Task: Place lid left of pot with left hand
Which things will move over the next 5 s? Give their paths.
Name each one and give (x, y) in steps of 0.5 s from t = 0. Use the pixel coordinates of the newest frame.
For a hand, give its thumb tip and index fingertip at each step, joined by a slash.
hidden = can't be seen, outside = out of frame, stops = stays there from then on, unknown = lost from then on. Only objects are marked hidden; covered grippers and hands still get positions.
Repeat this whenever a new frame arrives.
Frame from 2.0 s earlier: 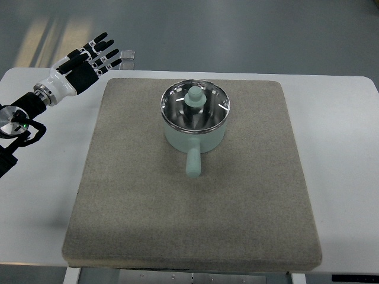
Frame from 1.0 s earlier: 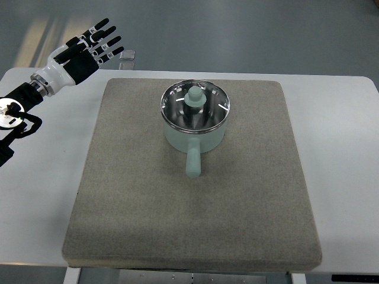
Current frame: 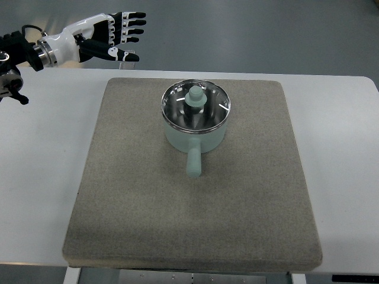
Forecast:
glass lid with mint green knob: (195, 105) (195, 105) (195, 105) (195, 105) (195, 105) (195, 105) (195, 105) (195, 105) (194, 105) (190, 104) (162, 100)
black and white robot hand: (139, 59)/(145, 15) (150, 82)/(174, 36) (155, 92)/(193, 51) (164, 97)/(203, 63) (172, 103)/(212, 75) (179, 106)/(215, 85) (182, 105)/(209, 92) (186, 101)/(205, 94) (189, 99)/(204, 95) (185, 97)/(199, 93) (156, 92)/(170, 87)

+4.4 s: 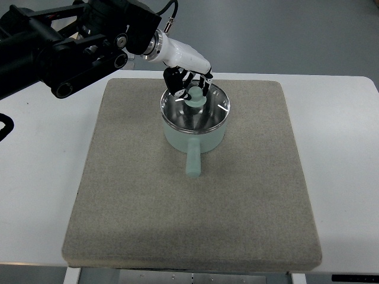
glass lid with mint green knob: (195, 105) (168, 101) (140, 96) (112, 92) (114, 116) (117, 124) (119, 128) (120, 130) (122, 132) stops
black and white robot hand: (190, 98)/(204, 95) (161, 93)/(176, 89) (133, 88)/(147, 82) (104, 83)/(118, 77) (107, 108)/(120, 102) (109, 117)/(123, 111) (112, 122)/(125, 116) (114, 125)/(127, 119) (117, 124)/(139, 95) (117, 114)/(140, 72) (114, 89)/(128, 51)

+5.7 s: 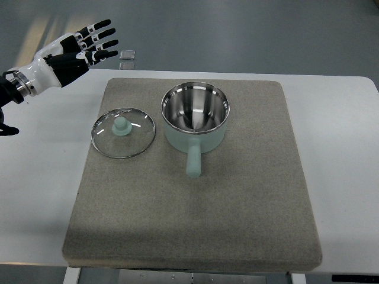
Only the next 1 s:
black and white robot hand: (108, 53)/(110, 21) (96, 45)/(100, 18) (94, 47)/(99, 22)

